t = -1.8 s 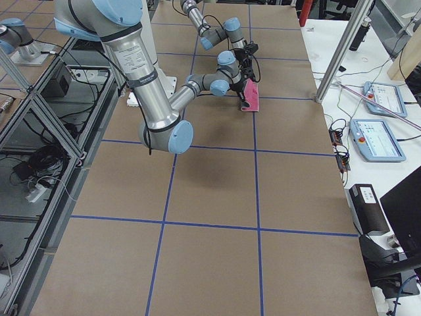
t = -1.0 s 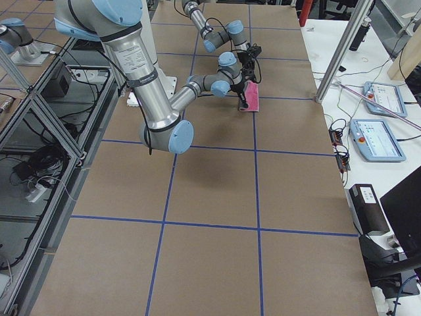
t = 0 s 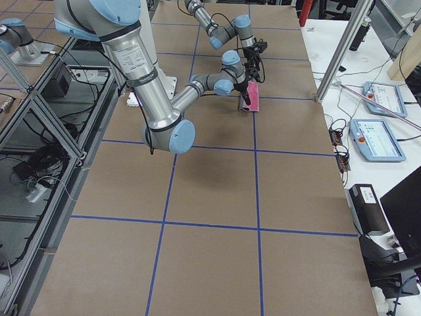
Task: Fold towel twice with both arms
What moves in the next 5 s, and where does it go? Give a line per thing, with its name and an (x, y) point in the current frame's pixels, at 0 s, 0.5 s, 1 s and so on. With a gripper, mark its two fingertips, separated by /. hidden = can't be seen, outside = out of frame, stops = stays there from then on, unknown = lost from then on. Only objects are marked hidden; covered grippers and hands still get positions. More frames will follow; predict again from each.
robot's left gripper: (258, 71)/(253, 77) (255, 72)/(253, 78) (254, 76)/(255, 80) (253, 78)/(254, 80) (253, 79)/(255, 82) (251, 82)/(253, 85) (250, 83)/(251, 85) (248, 83)/(249, 85) (249, 82)/(251, 84) (252, 80)/(254, 82) (256, 79)/(258, 81)

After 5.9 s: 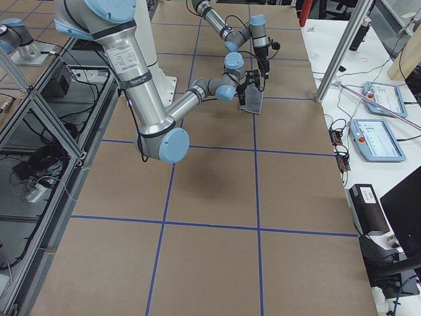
robot's left gripper: (263, 76)/(266, 78) (261, 75)/(264, 77) (255, 74)/(257, 77) (249, 79)/(251, 83) (245, 79)/(246, 82) (243, 79)/(244, 82) (242, 80)/(243, 84) (243, 82)/(243, 84) (243, 82)/(243, 84) (243, 82)/(243, 83) (240, 82)/(240, 82)
robot's right gripper: (242, 90)/(244, 104) (241, 93)/(242, 106) (242, 100)/(245, 113) stops

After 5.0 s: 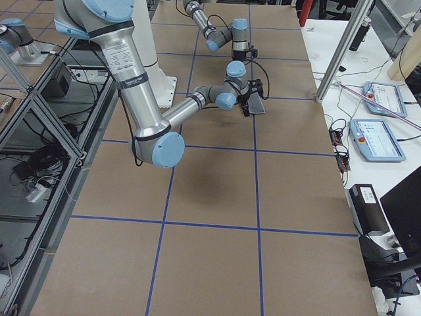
pink and grey towel: (251, 99) (245, 101) (239, 102) (232, 103) (230, 103) (228, 104) stops
robot's left gripper: (239, 82)/(239, 82) (229, 87)/(229, 87) (220, 91)/(220, 91) (211, 98)/(211, 98) (209, 104)/(209, 104) (211, 103)/(210, 105) (213, 91)/(213, 94) (217, 86)/(218, 91) (222, 83)/(223, 88) (222, 80)/(222, 84) (222, 79)/(222, 84)
robot's right gripper: (244, 102)/(247, 115) (244, 101)/(247, 115) (244, 101)/(247, 114) (244, 100)/(247, 113) (244, 100)/(247, 113) (244, 99)/(247, 113) (242, 97)/(244, 110) (231, 96)/(230, 109) (217, 99)/(215, 112) (208, 96)/(204, 108) (206, 100)/(203, 109)

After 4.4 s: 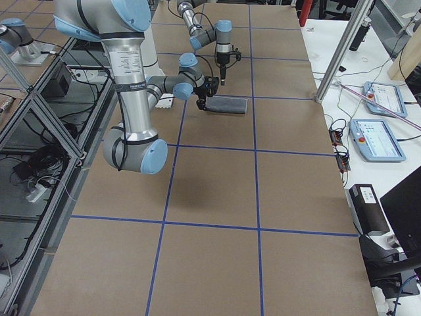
robot's right gripper: (209, 97)/(206, 109) (206, 97)/(202, 108) (205, 103)/(203, 111) (204, 101)/(202, 109) (206, 101)/(204, 109) (208, 101)/(204, 109) (209, 101)/(204, 109) (209, 102)/(204, 109) stops

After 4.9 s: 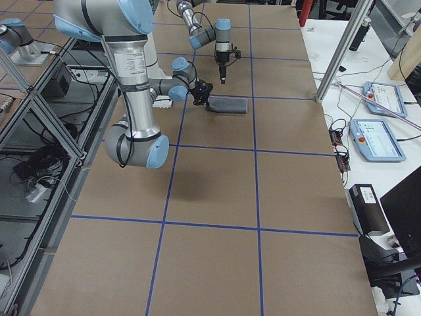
robot's left gripper: (222, 80)/(223, 83) (222, 80)/(227, 82) (224, 80)/(232, 81) (224, 81)/(235, 80) (221, 83)/(233, 82) (218, 85)/(231, 84) (218, 86)/(231, 85) (218, 86)/(231, 85) (217, 88)/(231, 87) (216, 91)/(230, 89) (214, 92)/(228, 91)
robot's right gripper: (208, 104)/(208, 105) (211, 103)/(211, 103) (214, 102)/(214, 102) (217, 99)/(217, 100) (220, 99)/(220, 99) (223, 97)/(222, 97) (223, 95)/(223, 95) (223, 94)/(223, 94) (224, 93)/(224, 94) (225, 93)/(225, 93) (228, 93)/(227, 93)

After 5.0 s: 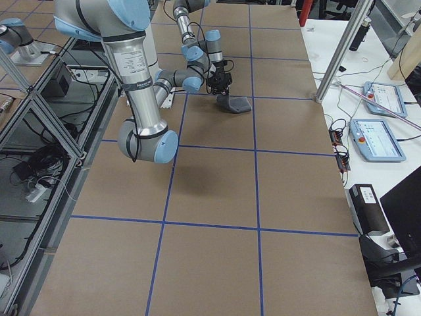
robot's left gripper: (213, 93)/(228, 91) (214, 93)/(227, 92) (217, 94)/(224, 93) (221, 93)/(221, 93) (222, 91)/(223, 91) (226, 89)/(226, 89) (231, 86)/(231, 86) (237, 83)/(237, 83) (239, 84)/(239, 84) (243, 84)/(243, 84) (247, 89)/(247, 88)
robot's right gripper: (228, 93)/(228, 93) (228, 93)/(228, 93) (228, 92)/(228, 93) (227, 93)/(227, 93) (222, 94)/(222, 94) (220, 92)/(220, 92) (224, 91)/(224, 91) (229, 91)/(229, 92) (232, 91)/(232, 91) (237, 94)/(237, 94) (243, 96)/(243, 96)

